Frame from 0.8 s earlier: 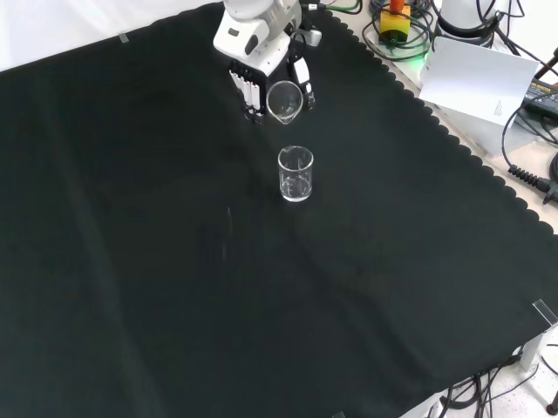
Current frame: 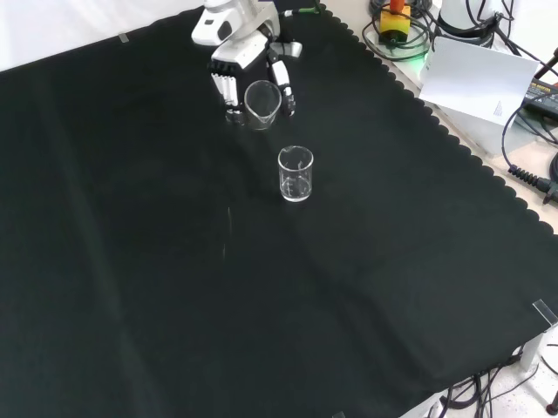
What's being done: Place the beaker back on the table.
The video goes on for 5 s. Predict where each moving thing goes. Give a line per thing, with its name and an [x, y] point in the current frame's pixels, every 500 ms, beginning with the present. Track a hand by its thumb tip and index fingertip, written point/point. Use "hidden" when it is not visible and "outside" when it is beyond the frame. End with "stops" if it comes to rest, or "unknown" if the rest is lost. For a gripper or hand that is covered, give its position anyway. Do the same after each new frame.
clear glass beaker: [262, 104] [238, 121] [225, 138] [220, 151] [218, 157] [218, 161] [218, 162] stops
white robot hand: [289, 112]/[238, 121] [265, 129]/[215, 135] [252, 146]/[201, 151] [246, 157]/[196, 162] [245, 162]/[195, 168] [244, 165]/[195, 173] [244, 166]/[196, 174] [244, 168]/[196, 175] [244, 164]/[190, 174] [244, 151]/[184, 159] [245, 132]/[177, 134]

